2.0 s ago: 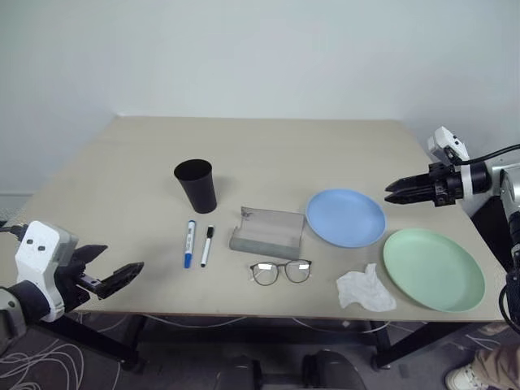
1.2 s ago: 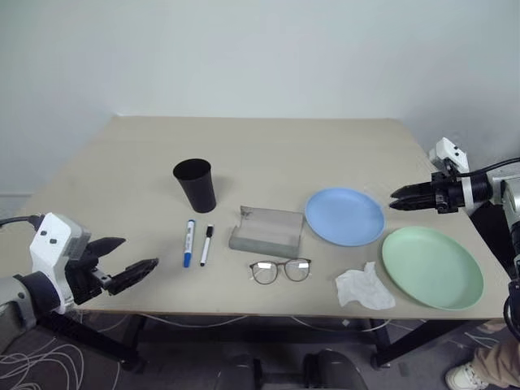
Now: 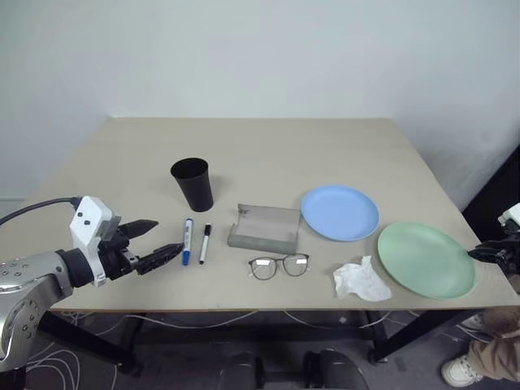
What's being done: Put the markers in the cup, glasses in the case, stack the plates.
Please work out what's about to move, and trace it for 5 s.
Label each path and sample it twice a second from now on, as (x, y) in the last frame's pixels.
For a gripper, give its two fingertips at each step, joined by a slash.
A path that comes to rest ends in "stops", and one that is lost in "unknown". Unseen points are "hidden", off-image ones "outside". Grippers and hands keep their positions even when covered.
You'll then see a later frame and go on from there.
green plate: (427, 260) (408, 245) (405, 242) (420, 244) (417, 245) (416, 245) (413, 248) (383, 198) (339, 194) (332, 197) (332, 202)
white tissue: (361, 281) (349, 268) (347, 266) (353, 274) (356, 271) stops
eyeglasses: (279, 266) (270, 260) (268, 259) (271, 266) (275, 263) stops
gray glasses case: (265, 228) (254, 227) (252, 226) (253, 229) (258, 227) stops
black-capped marker: (205, 243) (196, 245) (194, 245) (193, 249) (197, 246) stops
blue-capped marker: (187, 241) (178, 245) (176, 245) (174, 249) (179, 246) stops
right gripper: (474, 247)/(467, 253) (470, 254)/(464, 258) (457, 249)/(454, 252) (435, 253)/(438, 258) (444, 237)/(447, 241) (446, 241)/(449, 244) (446, 242)/(449, 245) (417, 195)/(421, 199) (373, 188)/(376, 193) (369, 189)/(369, 194) (373, 188)/(370, 195)

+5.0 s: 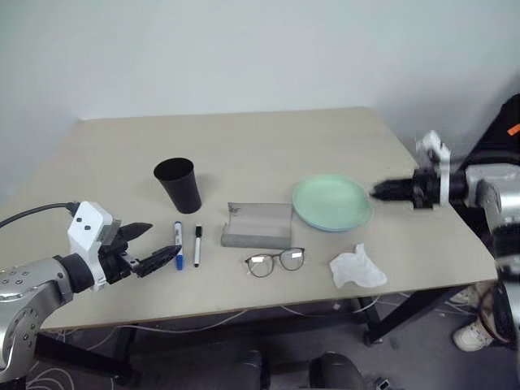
green plate: (332, 202) (329, 201) (328, 201) (329, 201) (328, 201) (325, 200) (323, 199) stops
white tissue: (357, 269) (354, 266) (354, 266) (353, 264) (348, 258) (329, 225) (332, 184) (334, 188) (336, 193) stops
left gripper: (153, 225)/(181, 246) (156, 222)/(184, 244) (156, 223)/(184, 244) (156, 224)/(184, 246) (156, 225)/(184, 246) (155, 223)/(184, 244) (163, 223)/(191, 244) (201, 224)/(223, 248) (240, 225)/(256, 251) (256, 236)/(265, 263) (270, 242)/(277, 268)
right gripper: (373, 188)/(370, 195) (359, 232)/(358, 243) (352, 239)/(352, 250) (346, 245)/(347, 254) (340, 244)/(341, 249) (330, 206)/(331, 211) (336, 172)/(339, 178) (327, 178)/(330, 191) (318, 184)/(321, 204) (325, 196)/(330, 225) (326, 198)/(330, 229)

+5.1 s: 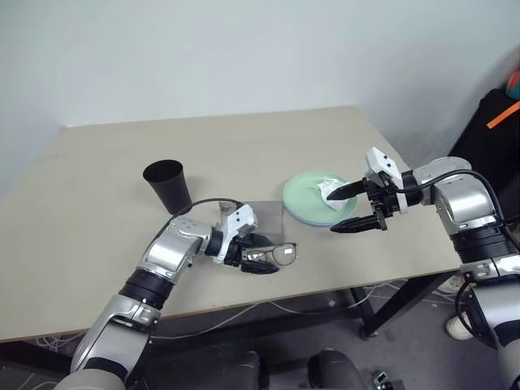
eyeglasses: (269, 258) (270, 259) (270, 259) (266, 249) (249, 210) (251, 218) (251, 224) (250, 231) (250, 234) (253, 235) (255, 236)
gray glasses case: (249, 223) (250, 223) (251, 223) (251, 223) (250, 223) (253, 223) (254, 226) (254, 231) stops
left gripper: (273, 243)/(279, 269) (274, 256)/(275, 262) (273, 254)/(275, 260) (269, 244)/(270, 249) (252, 206)/(253, 210) (254, 215)/(255, 219) (254, 223)/(255, 226) (252, 230)/(253, 233) (250, 227)/(252, 231) (247, 213)/(249, 218) (244, 200)/(246, 205)
right gripper: (326, 198)/(330, 229) (326, 197)/(329, 227) (323, 197)/(326, 228) (323, 194)/(325, 225) (322, 193)/(323, 223) stops

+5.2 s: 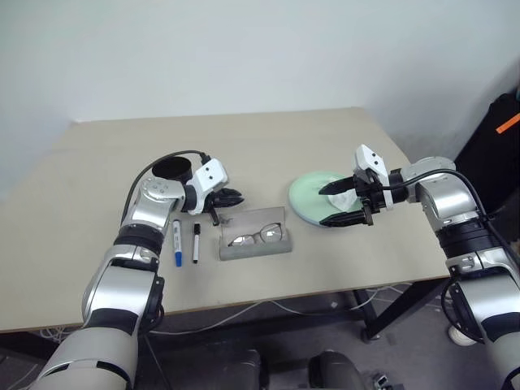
gray glasses case: (254, 233) (254, 238) (254, 243) stops
black-capped marker: (196, 243) (195, 243) (195, 243) (195, 243) (196, 243) (195, 243) (196, 243) (195, 243) (191, 236) (206, 174) (183, 120)
left gripper: (242, 194)/(245, 200) (243, 207)/(245, 212) (243, 215)/(245, 221) (212, 213)/(229, 219) (181, 221)/(209, 225) (173, 230)/(201, 234) (179, 237)/(204, 240) (187, 240)/(200, 241) (188, 232)/(195, 234) (205, 163)/(214, 165) (181, 104)/(189, 104)
right gripper: (318, 193)/(319, 223) (317, 192)/(318, 222) (315, 192)/(316, 222) (313, 193)/(314, 223) (311, 196)/(313, 226) (310, 197)/(312, 227) (309, 197)/(311, 227) stops

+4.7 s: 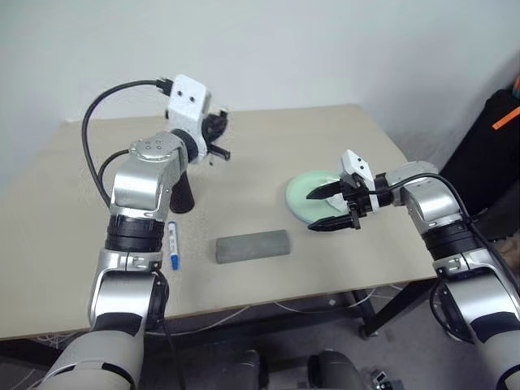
black-capped marker: (217, 136) (160, 110) (162, 128) (173, 153) hidden hidden hidden hidden hidden hidden hidden
left gripper: (218, 121)/(227, 123) (156, 93)/(164, 92) (159, 111)/(167, 110) (169, 134)/(176, 133) (154, 139)/(188, 137) (138, 167)/(175, 166) (150, 197)/(185, 198) (154, 224)/(185, 224) (160, 237)/(187, 236) (162, 241)/(187, 239) (170, 241)/(180, 240)

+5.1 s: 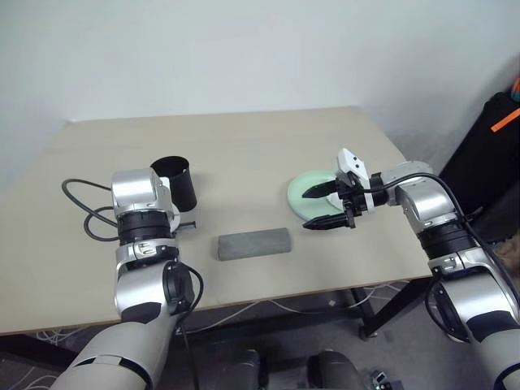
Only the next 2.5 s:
blue-capped marker: (175, 243) (210, 232) (205, 132) (178, 123) (167, 132) (164, 150)
left gripper: (171, 241)/(179, 241) (214, 219)/(218, 227) (201, 125)/(210, 127) (174, 118)/(183, 117) (163, 126)/(172, 125) (149, 136)/(167, 134)
right gripper: (301, 196)/(302, 226) (299, 195)/(301, 225) (299, 195)/(300, 225) (304, 182)/(304, 212) (310, 166)/(308, 195) (314, 153)/(312, 181)

